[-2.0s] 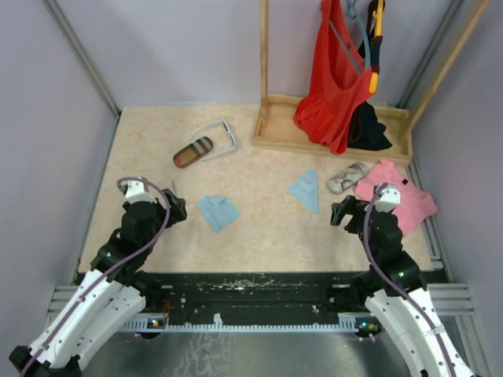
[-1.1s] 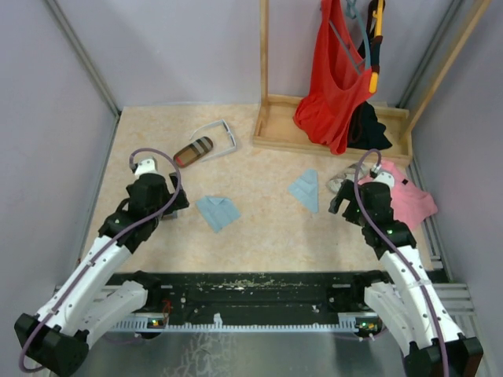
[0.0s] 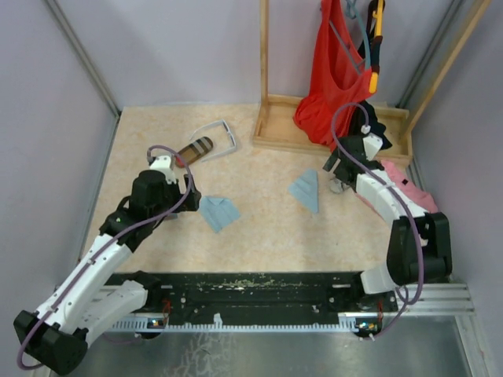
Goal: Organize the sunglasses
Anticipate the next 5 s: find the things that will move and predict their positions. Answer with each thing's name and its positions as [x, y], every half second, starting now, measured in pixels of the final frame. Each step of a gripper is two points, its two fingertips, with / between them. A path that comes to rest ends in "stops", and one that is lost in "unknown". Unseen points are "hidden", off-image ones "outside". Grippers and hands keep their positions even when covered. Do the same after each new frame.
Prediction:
map-print glasses case: [347, 177] [347, 177] [347, 177] [345, 179] [317, 188] [277, 212] [266, 224] stops
robot's left gripper: [173, 194]/[199, 194] [171, 197]/[198, 198] [172, 197]/[198, 198] [172, 198]/[198, 199] [162, 197]/[190, 195] [164, 198]/[191, 196] [165, 198]/[192, 197] [177, 200]/[202, 199] [228, 211]/[251, 217] [253, 215]/[279, 219] [250, 220]/[276, 221]
robot's right gripper: [333, 168]/[356, 182] [334, 171]/[355, 183] [338, 174]/[354, 184] [339, 176]/[354, 184] [308, 178]/[326, 182] [263, 218]/[280, 215] [252, 229]/[277, 224] [261, 211]/[286, 209] [299, 205]/[321, 210] [309, 211]/[331, 218] [310, 215]/[332, 221]

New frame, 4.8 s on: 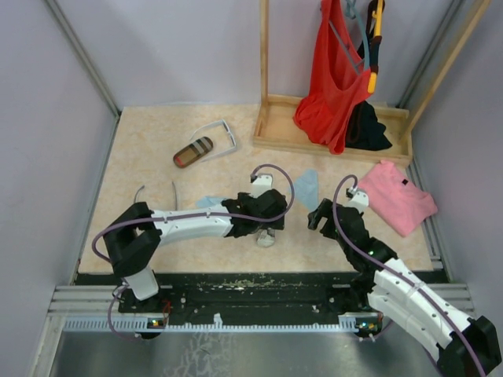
map-print glasses case: [265, 223] [265, 223] [265, 223] [264, 223] [260, 214] [255, 203] [258, 199] [260, 196] [262, 205] stops
robot's left gripper: [253, 216]/[279, 218] [251, 221]/[276, 222] [253, 220]/[275, 220] [254, 221]/[273, 221] [250, 215]/[268, 217] [248, 195]/[261, 205] [251, 190]/[259, 207] [257, 185]/[257, 208] [260, 194]/[257, 219] stops
robot's right gripper: [310, 214]/[332, 221] [311, 216]/[332, 222] [310, 218]/[332, 224] [310, 218]/[331, 223] [309, 214]/[330, 218] [295, 210]/[313, 199] [279, 216]/[283, 190] [275, 224]/[276, 188] [269, 221]/[272, 185] [263, 223]/[266, 187] [260, 220]/[261, 191]

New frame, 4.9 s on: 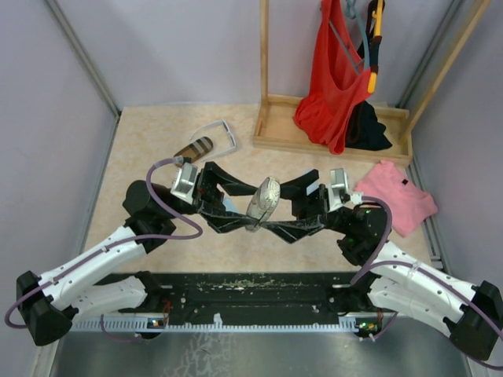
map-print glasses case: [263, 204] [262, 200] [256, 165] [252, 156] [248, 158] [256, 177] [264, 198] [270, 213] [272, 221] [273, 226] [273, 229]
robot's left gripper: [262, 193]/[259, 219] [260, 189]/[258, 214] [247, 158]/[257, 179] [237, 150]/[252, 165] [235, 151]/[251, 168] [250, 183]/[259, 201] [261, 199]/[265, 214] [269, 207]/[271, 219] [273, 220]/[272, 232] [273, 223]/[272, 235] [273, 223]/[272, 241]
robot's right gripper: [260, 220]/[262, 190] [260, 213]/[262, 191] [258, 178]/[268, 166] [255, 167]/[269, 161] [268, 175]/[287, 162] [302, 186]/[322, 182] [307, 195]/[327, 192] [306, 200]/[326, 197] [304, 203]/[323, 199] stops

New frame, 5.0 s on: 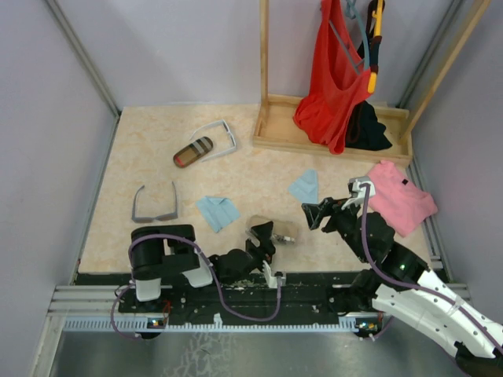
map-print glasses case: [273, 229] [272, 236] [272, 236] [272, 236] [272, 235] [272, 235] [271, 233] [271, 221] [271, 200] [272, 192] [276, 194]
robot's left gripper: [273, 224]/[272, 241] [274, 236]/[275, 254] [266, 242]/[278, 270] [215, 210]/[239, 219] [189, 212]/[213, 208] [188, 220]/[211, 213] [190, 214]/[212, 207] [188, 210]/[211, 204] [188, 209]/[211, 203] [186, 206]/[209, 201] [181, 203]/[204, 198]
robot's right gripper: [303, 203]/[323, 200] [302, 210]/[322, 205] [292, 215]/[312, 206] [269, 221]/[282, 207] [264, 230]/[272, 216] [265, 227]/[269, 221] [267, 221]/[269, 219] [281, 210]/[282, 210] [282, 194]/[282, 194] [281, 182]/[282, 182] [281, 180]/[281, 180]

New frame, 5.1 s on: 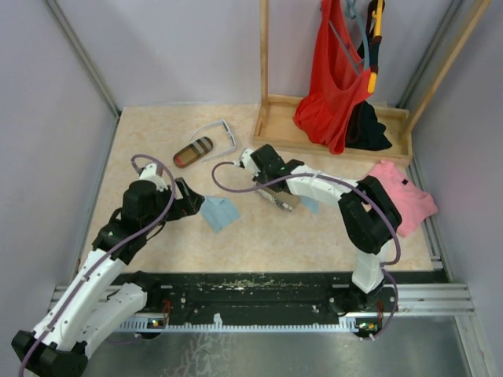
map-print glasses case: [277, 195] [268, 195] [267, 196] [267, 195] [266, 195] [266, 194] [265, 191] [257, 180] [255, 183] stops
robot's right gripper: [276, 180]/[277, 180] [263, 184]/[264, 182] [258, 185]/[260, 177] [257, 179]/[265, 168] [288, 202]/[300, 201] [289, 202]/[296, 204] [289, 195]/[292, 195] [278, 179]/[280, 179] [274, 179]/[276, 178] [277, 178]/[280, 175] [274, 179]/[282, 173]

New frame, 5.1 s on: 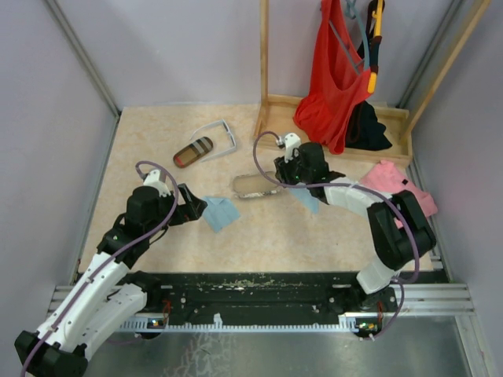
light blue cleaning cloth: [307, 189] [307, 189] [307, 189] [307, 189] [307, 189] [308, 190] [312, 195] [304, 209] [289, 213] [288, 211] [287, 208]
robot's left gripper: [182, 208]/[205, 203] [182, 208]/[204, 202] [183, 213]/[205, 206] [185, 216]/[206, 209] [187, 220]/[207, 213] [188, 220]/[207, 213] [186, 218]/[207, 211] [184, 217]/[205, 209] [193, 211]/[212, 206] [227, 221]/[248, 234] [232, 207]/[251, 229]
robot's right gripper: [276, 175]/[285, 169] [309, 184]/[320, 186] [315, 197]/[325, 200] [314, 202]/[323, 204] [316, 204]/[321, 205] [319, 203]/[319, 203] [319, 196]/[320, 196] [303, 198]/[304, 198] [293, 201]/[293, 201] [291, 202]/[291, 202] [288, 198]/[289, 198]

